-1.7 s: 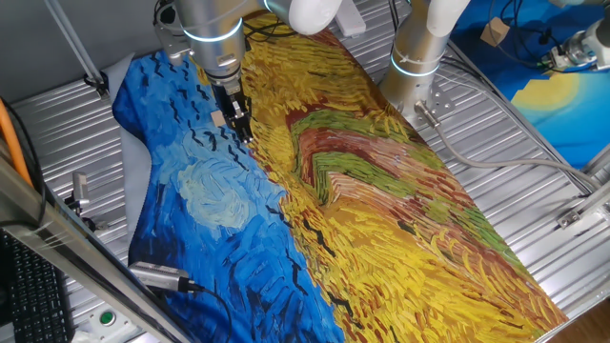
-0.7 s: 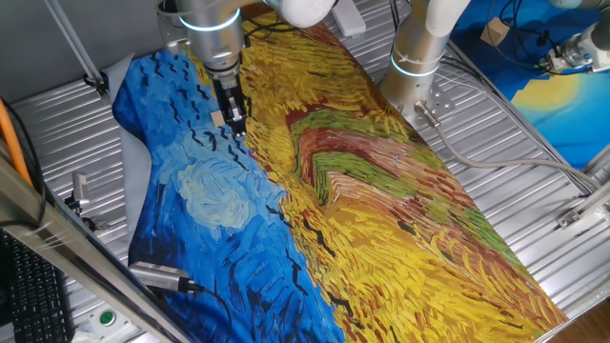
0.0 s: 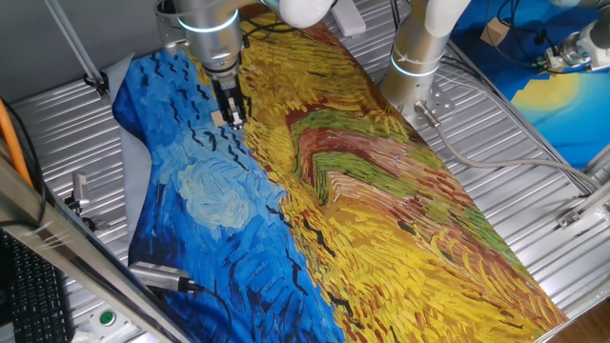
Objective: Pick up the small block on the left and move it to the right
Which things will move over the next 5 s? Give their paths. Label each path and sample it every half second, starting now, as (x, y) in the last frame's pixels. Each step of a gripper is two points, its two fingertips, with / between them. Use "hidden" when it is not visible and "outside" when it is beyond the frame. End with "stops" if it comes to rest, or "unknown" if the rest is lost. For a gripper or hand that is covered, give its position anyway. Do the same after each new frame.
gripper: (236, 130)/(236, 130) (238, 124)/(238, 124) (236, 107)/(236, 107) (231, 93)/(231, 93) (233, 88)/(233, 88) (240, 88)/(240, 88) stops

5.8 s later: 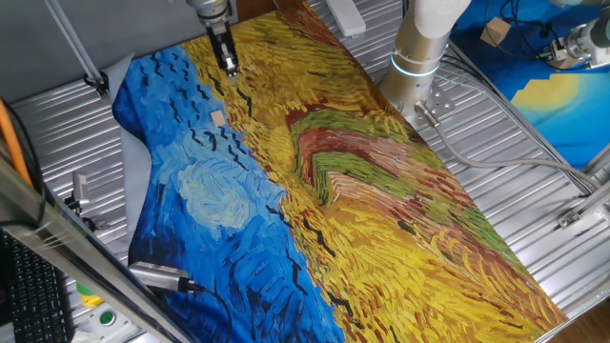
gripper: (233, 80)/(233, 80) (224, 86)/(224, 86) (218, 90)/(218, 90) (213, 92)/(213, 92) (209, 94)/(209, 94) (212, 101)/(212, 101) stops

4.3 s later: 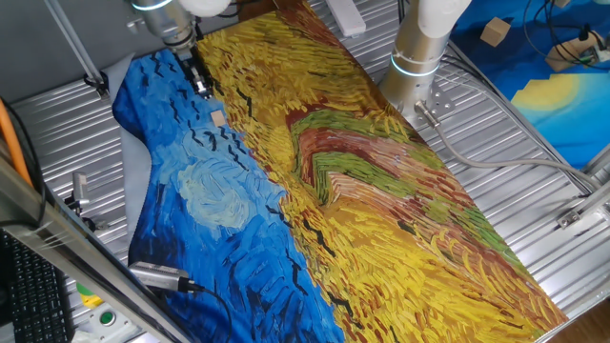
gripper: (211, 101)/(211, 101) (212, 101)/(212, 101) (212, 101)/(212, 101) (212, 101)/(212, 101) (211, 102)/(211, 102) (209, 107)/(209, 107) (212, 111)/(212, 111) (215, 113)/(215, 113) (215, 114)/(215, 114) stops

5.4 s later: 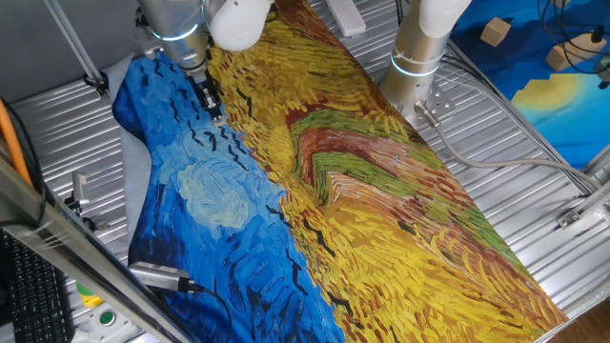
small wooden block: (218, 118) (218, 118) (219, 118) (220, 116) (220, 113) (220, 113) (220, 114) (220, 116) (216, 129) (214, 149) (217, 166)
gripper: (217, 120)/(213, 110) (217, 123)/(212, 113) (216, 123)/(213, 115) (216, 119)/(213, 113) (216, 117)/(213, 111) (216, 118)/(213, 111) (216, 118)/(213, 111) (216, 119)/(214, 112) (213, 134)/(211, 127) (211, 153)/(210, 145) (215, 172)/(213, 163)

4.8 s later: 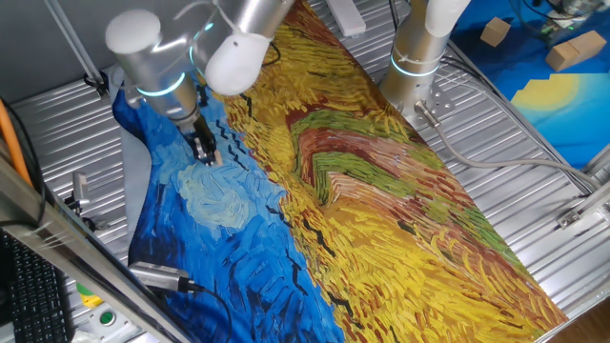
small wooden block: (215, 159) (219, 175) (221, 188) (218, 196) (219, 195) (219, 195) (219, 195) (219, 195) (219, 195) (219, 221) (219, 247)
large wooden cube: (495, 31) (495, 31) (495, 31) (495, 31) (495, 31) (495, 31) (495, 31) (495, 31) (496, 31) (512, 27) (529, 23)
gripper: (213, 163)/(211, 155) (216, 181)/(215, 172) (219, 192)/(217, 183) (216, 200)/(214, 191) (216, 200)/(215, 191) (216, 200)/(214, 191) (216, 200)/(213, 192) (217, 200)/(213, 191) (217, 200)/(213, 192) (219, 210)/(215, 202) (218, 251)/(215, 241)

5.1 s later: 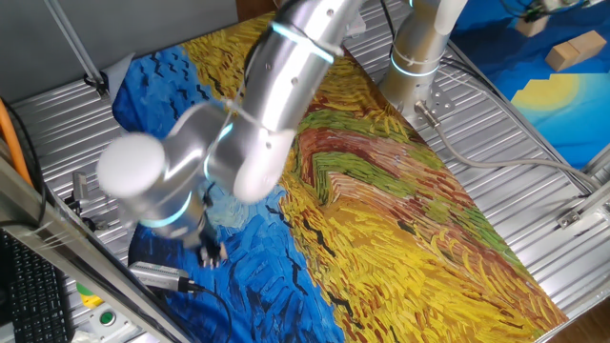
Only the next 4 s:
large wooden cube: (532, 22) (556, 24) (568, 28) (560, 39) (560, 46) (568, 46) (583, 37) (588, 31) (585, 30)
gripper: (217, 264)/(214, 254) (217, 266)/(215, 255) (217, 270)/(214, 259) (217, 269)/(215, 259) (218, 272)/(214, 256) (219, 273)/(212, 247) (229, 258)/(222, 233) (230, 252)/(225, 235) (229, 242)/(229, 242)

